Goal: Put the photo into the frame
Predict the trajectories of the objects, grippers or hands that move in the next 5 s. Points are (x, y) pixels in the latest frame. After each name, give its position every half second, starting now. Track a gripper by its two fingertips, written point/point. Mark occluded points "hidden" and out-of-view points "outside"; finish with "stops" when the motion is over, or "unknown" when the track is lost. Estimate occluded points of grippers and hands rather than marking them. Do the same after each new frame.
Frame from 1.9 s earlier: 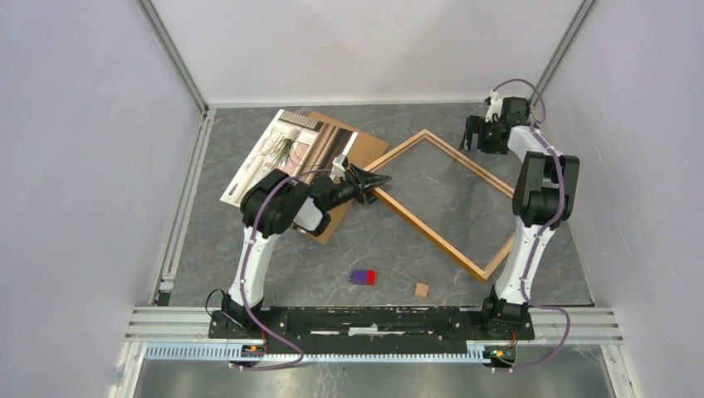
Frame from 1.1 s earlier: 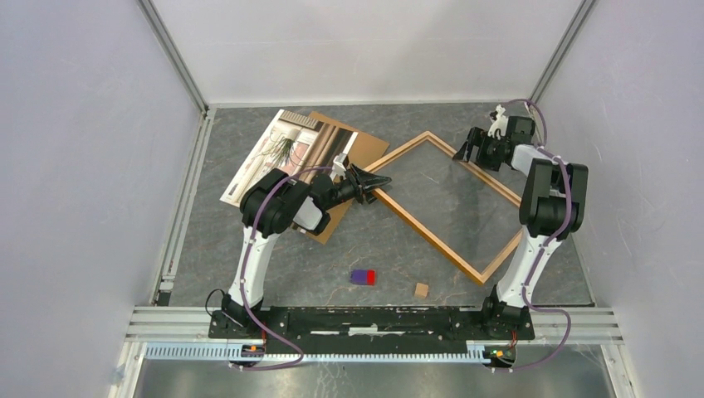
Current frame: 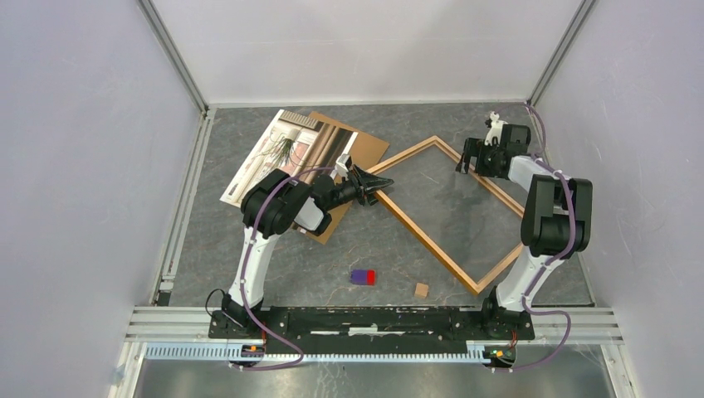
robot's left gripper: (394, 186)/(393, 180) (394, 187)/(393, 180) (394, 187)/(394, 180) (394, 187)/(394, 181) (395, 187)/(394, 180) (396, 183)/(395, 177) (396, 187)/(394, 172) (392, 203)/(392, 181) (377, 222)/(395, 200) (394, 206)/(416, 187) (372, 183)/(399, 176)
robot's right gripper: (457, 169)/(482, 171) (459, 171)/(484, 174) (459, 173)/(485, 176) (461, 172)/(486, 176) (460, 171)/(485, 175) (457, 170)/(479, 174) (452, 176)/(473, 182) (462, 166)/(487, 170) (469, 182)/(498, 186) (473, 196)/(503, 201) (496, 224)/(521, 239)

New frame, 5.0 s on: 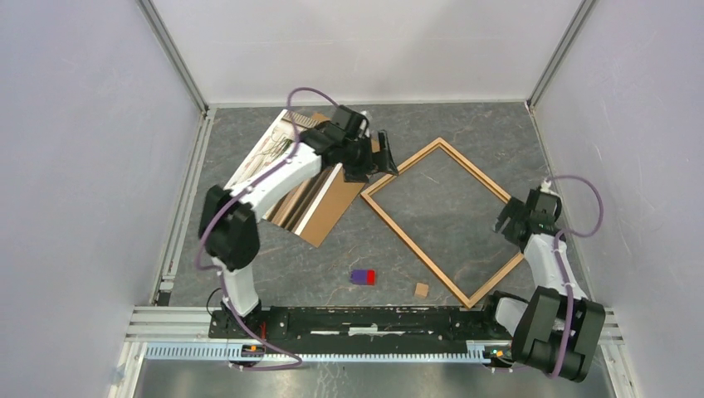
wooden picture frame: (453, 218) (461, 218) (461, 218) (461, 213) (458, 205) (454, 199) stops
robot's left gripper: (370, 181)/(397, 174) (362, 191)/(388, 189) (366, 195)/(391, 193) (362, 192)/(387, 189) (356, 190)/(381, 187) (325, 166)/(351, 161) (307, 162)/(335, 156) (304, 173)/(331, 164) (285, 193)/(306, 176) (265, 211)/(288, 192) (275, 200)/(296, 181)
robot's right gripper: (497, 227)/(521, 242) (511, 233)/(529, 248) (529, 244)/(545, 260) (532, 246)/(536, 250) (533, 228)/(536, 232) (525, 220)/(529, 222) (512, 208)/(536, 222) (496, 176)/(529, 184) (385, 199)/(410, 193) (348, 193)/(371, 186) (341, 194)/(364, 191)

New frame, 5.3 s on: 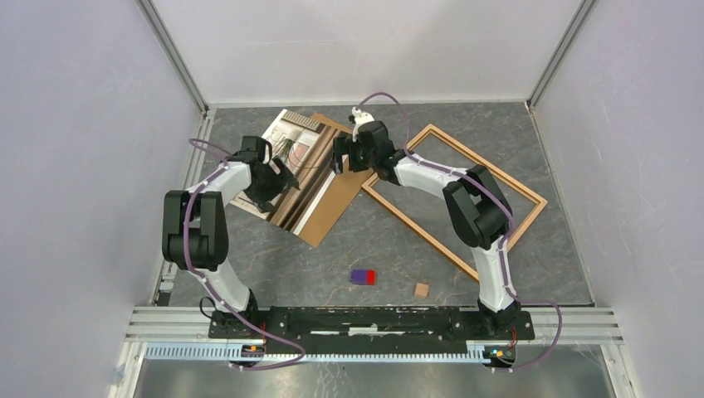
robot's left gripper: (277, 208)/(298, 189) (276, 223)/(298, 204) (237, 162)/(258, 143) (227, 164)/(246, 146) (233, 169)/(252, 152) (243, 175)/(260, 157) (250, 167)/(261, 146) (258, 170)/(266, 148) (257, 169)/(265, 147) (247, 161)/(252, 139) (251, 160)/(253, 138)
robot's right gripper: (333, 164)/(357, 159) (328, 166)/(351, 164) (313, 181)/(334, 176) (300, 186)/(319, 180) (303, 184)/(320, 179) stops

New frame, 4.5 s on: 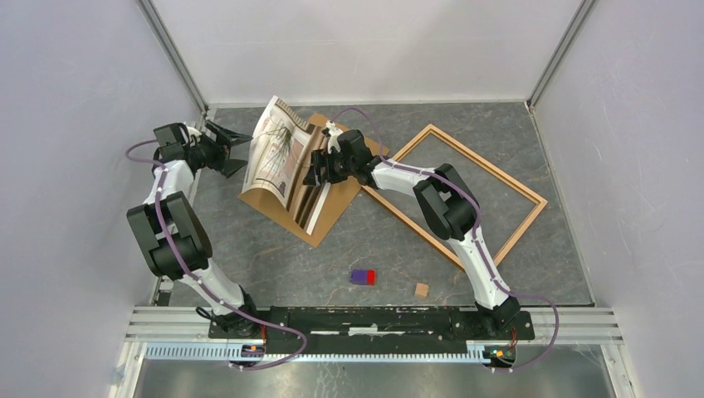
photo print with white back: (295, 166) (292, 165) (292, 169) (290, 173) (287, 176) (285, 177) (287, 179) (287, 177) (286, 177) (287, 177) (292, 164)
robot's left gripper: (248, 161)/(252, 138) (251, 160)/(254, 138) (266, 162)/(268, 140) (257, 173)/(267, 152) (253, 183)/(264, 168) (254, 177)/(256, 175) (256, 184)/(258, 181) (255, 181)/(258, 178) (256, 180)/(258, 177) (249, 181)/(259, 168) (205, 127)/(234, 105)
robot's right gripper: (306, 182)/(323, 178) (306, 182)/(323, 178) (315, 184)/(332, 180) (316, 183)/(333, 179) (316, 183)/(333, 179) (319, 186)/(338, 178) (315, 209)/(332, 184) (288, 234)/(298, 210) (300, 225)/(309, 209) (309, 212)/(309, 212) (315, 185)/(315, 185)

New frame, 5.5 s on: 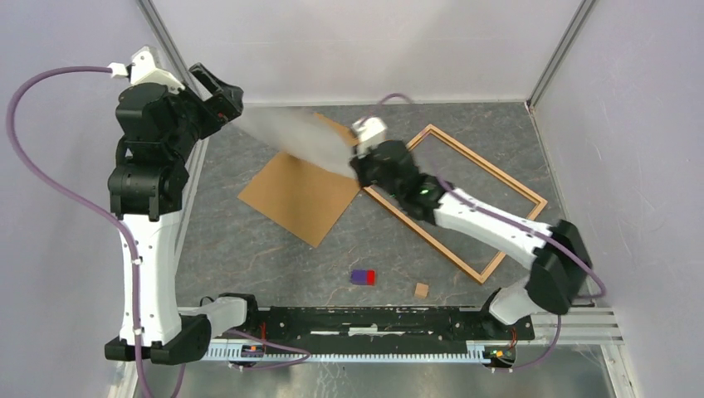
photo print with white back: (300, 139) (389, 155) (427, 181) (440, 193) (449, 198) (454, 201) stops
robot's left gripper: (208, 108)/(239, 88) (274, 109)/(299, 96) (324, 149)/(349, 142) (328, 157)/(353, 151) (330, 159)/(355, 153) (330, 159)/(355, 153) (330, 159)/(355, 153) (329, 159)/(354, 153) (285, 164)/(311, 153) (246, 162)/(266, 144) (248, 174)/(268, 158)
robot's right gripper: (351, 161)/(351, 161) (430, 193)/(430, 193) (467, 217)/(467, 217) (475, 234)/(475, 234) (489, 237)/(489, 237) (488, 242)/(488, 242) (486, 240)/(487, 241) (498, 215)/(528, 227) (420, 211)/(444, 210) (353, 211)/(374, 217) (332, 204)/(352, 213)

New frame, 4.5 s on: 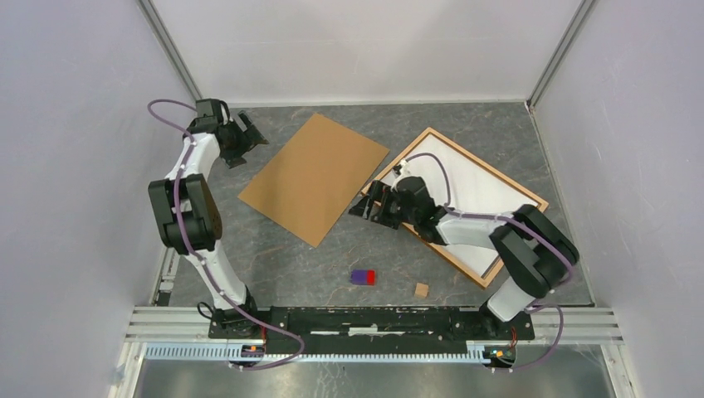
brown backing board: (315, 177) (315, 177) (308, 180) (303, 184) (317, 185) (332, 188) (346, 193) (357, 197) (359, 177) (357, 150) (355, 123)
robot's left gripper: (246, 160)/(266, 143) (248, 175)/(269, 159) (242, 190)/(262, 172) (240, 214)/(258, 192) (246, 212)/(261, 189) (276, 205)/(293, 185) (283, 205)/(298, 184) (293, 210)/(306, 188) (295, 214)/(308, 192) (285, 219)/(301, 197) (268, 168)/(291, 150)
robot's right gripper: (351, 211)/(372, 217) (331, 204)/(351, 213) (320, 197)/(339, 207) (320, 196)/(340, 203) (321, 190)/(341, 194) (355, 213)/(376, 219) (365, 230)/(382, 232) (376, 227)/(395, 232) (368, 227)/(381, 233) (362, 210)/(362, 210) (378, 165)/(378, 165)

